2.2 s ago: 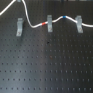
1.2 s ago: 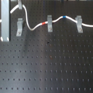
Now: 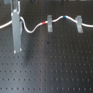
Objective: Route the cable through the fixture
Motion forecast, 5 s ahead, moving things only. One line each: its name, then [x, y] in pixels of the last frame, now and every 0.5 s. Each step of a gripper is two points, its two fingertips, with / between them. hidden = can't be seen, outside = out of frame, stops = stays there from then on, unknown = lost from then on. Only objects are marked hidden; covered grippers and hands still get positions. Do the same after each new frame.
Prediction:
white cable with colored bands: [43, 23] [42, 23] [43, 23] [44, 23] [44, 23] [44, 23] [44, 23] [44, 23] stops
robot gripper: [18, 21]/[18, 19] [15, 20]/[15, 18] [16, 21]/[16, 19] [16, 21]/[16, 19] [15, 22]/[16, 20] [15, 23]/[15, 22] [15, 24]/[15, 22] [15, 25]/[16, 23] [15, 25]/[16, 23] [14, 25]/[14, 23] [11, 23]/[12, 22]

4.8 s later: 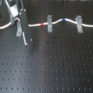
white cable with colored bands: [45, 24] [45, 23] [46, 23] [46, 22] [46, 21] [45, 21] [45, 21] [46, 21] stops
robot gripper: [12, 24]/[13, 22] [9, 22]/[10, 20] [9, 21]/[9, 19] [11, 20]/[11, 18] [12, 19]/[13, 18] [14, 20]/[15, 18] [14, 20]/[14, 18] [14, 23]/[14, 21] [13, 25]/[14, 23] [13, 25]/[14, 23] [12, 25]/[13, 23]

